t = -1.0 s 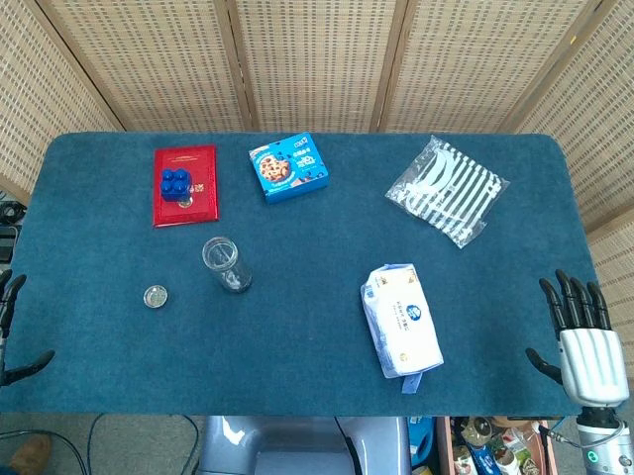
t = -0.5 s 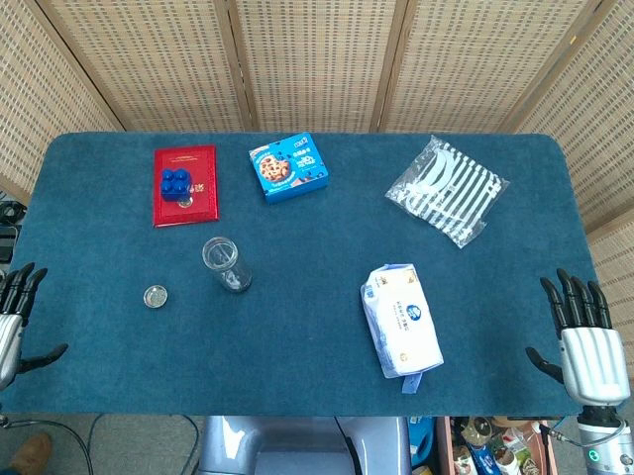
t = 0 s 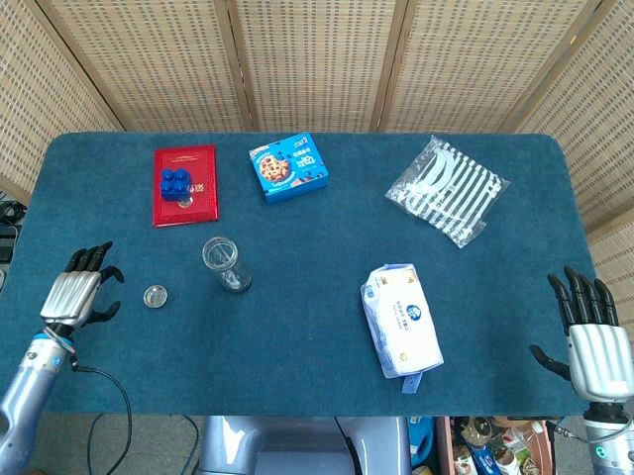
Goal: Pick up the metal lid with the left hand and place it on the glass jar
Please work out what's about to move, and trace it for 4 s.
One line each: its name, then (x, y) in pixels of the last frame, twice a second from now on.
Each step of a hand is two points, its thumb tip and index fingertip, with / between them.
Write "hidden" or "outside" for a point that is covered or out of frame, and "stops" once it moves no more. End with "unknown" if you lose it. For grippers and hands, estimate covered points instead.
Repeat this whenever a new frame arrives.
small round metal lid: (156, 296) (156, 296) (156, 296) (157, 296) (149, 270) (177, 247) (218, 250) stops
left robot hand: (119, 303)/(123, 281) (139, 297)/(142, 283) (149, 300)/(151, 289) (153, 296)/(154, 291) (143, 268)/(144, 263) (169, 245)/(171, 240) (213, 247)/(215, 241) (209, 248)/(211, 236) (198, 247)/(202, 201)

